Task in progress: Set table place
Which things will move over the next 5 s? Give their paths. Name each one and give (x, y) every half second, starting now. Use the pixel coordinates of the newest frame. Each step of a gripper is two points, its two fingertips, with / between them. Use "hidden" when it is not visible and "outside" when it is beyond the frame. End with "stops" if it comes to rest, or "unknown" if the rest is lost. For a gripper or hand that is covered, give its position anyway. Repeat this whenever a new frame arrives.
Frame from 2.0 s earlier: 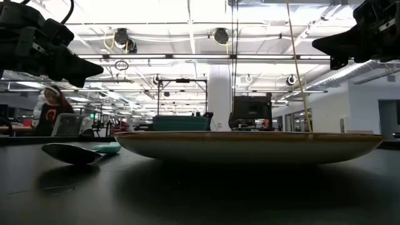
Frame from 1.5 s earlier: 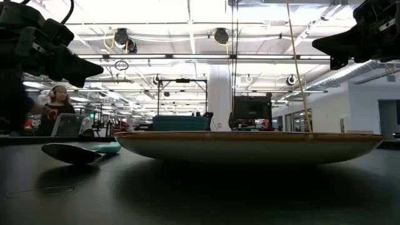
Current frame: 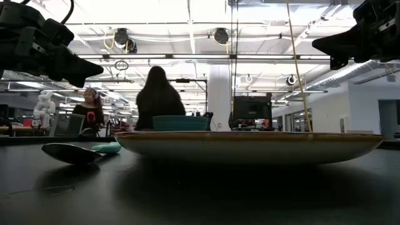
left gripper: (103, 70)/(102, 68) (103, 70)/(102, 68) (104, 68)/(102, 66) (104, 65)/(103, 63) (105, 52)/(104, 50) (104, 29)/(102, 27) (114, 37)/(113, 35) (138, 52)/(137, 51) (148, 72)/(148, 70) (161, 76)/(161, 74) (164, 82)/(165, 80)
right gripper: (312, 43)/(312, 45) (312, 43)/(312, 45) (312, 43)/(312, 45) (312, 43)/(312, 45) (312, 42)/(312, 44) (312, 41)/(312, 43) (311, 29)/(311, 31) (307, 39)/(307, 41) (305, 43)/(305, 45) (306, 38)/(306, 40) (306, 38)/(306, 40)

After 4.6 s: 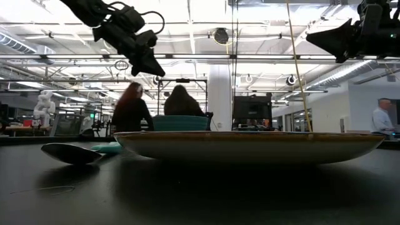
left gripper: (164, 76)/(164, 74) (164, 84)/(165, 82) (167, 93)/(168, 92) (175, 97)/(176, 96) (176, 98)/(178, 96) (177, 99)/(179, 98) (176, 103)/(179, 103) (175, 107)/(179, 108) (175, 109)/(179, 111) (175, 118)/(179, 119) (174, 123)/(178, 124)

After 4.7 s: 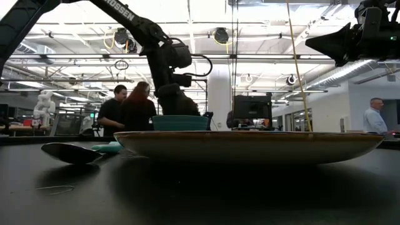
teal ribbed bowl: (181, 130) (181, 130) (181, 130) (181, 130) (181, 130) (181, 130) (181, 130) (179, 130) (175, 130) (170, 126) (169, 117)
left gripper: (174, 122)/(179, 122) (173, 124)/(178, 125) (172, 127)/(176, 127) (172, 127)/(177, 127) (173, 130)/(177, 129) (173, 134)/(177, 133) (173, 134)/(177, 134) (173, 133)/(176, 133) (172, 131)/(174, 131) (169, 127)/(172, 127) (170, 118)/(172, 118)

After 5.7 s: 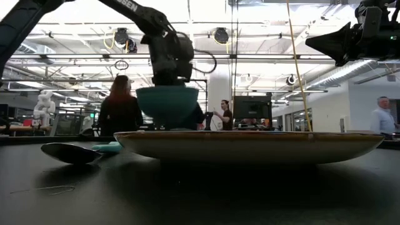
teal ribbed bowl: (168, 104) (169, 90) (172, 77) (178, 64) (190, 50) (201, 36) (209, 60) (208, 69) (217, 62) (224, 65) (226, 79)
left gripper: (170, 106)/(173, 106) (172, 93)/(175, 93) (175, 81)/(177, 81) (181, 70)/(184, 70) (192, 58)/(195, 59) (203, 46)/(206, 47) (208, 68)/(211, 69) (208, 76)/(211, 77) (216, 69)/(218, 71) (222, 72)/(224, 74) (225, 84)/(227, 85)

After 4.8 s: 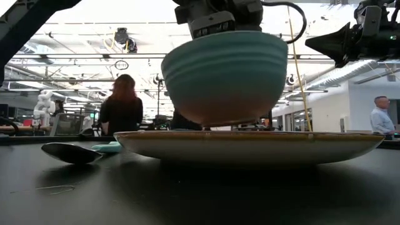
teal ribbed bowl: (225, 77) (227, 82) (227, 91) (227, 97) (230, 98) (233, 99) (236, 101) stops
left gripper: (224, 83)/(226, 84) (226, 87)/(228, 88) (227, 93)/(229, 94) (225, 98)/(227, 100) (224, 101)/(227, 102) (225, 103)/(227, 104) (229, 100)/(228, 102) (233, 94)/(230, 97) (236, 87)/(232, 91) (245, 75)/(239, 79) (251, 68)/(243, 72)

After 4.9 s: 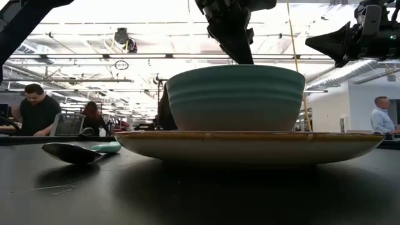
left gripper: (251, 68)/(243, 72) outside outside outside (185, 0)/(188, 0) (168, 9)/(169, 9) (146, 19)/(146, 21) (124, 30)/(123, 32) (118, 42)/(117, 44) (116, 47)/(114, 49) (116, 47)/(114, 49)

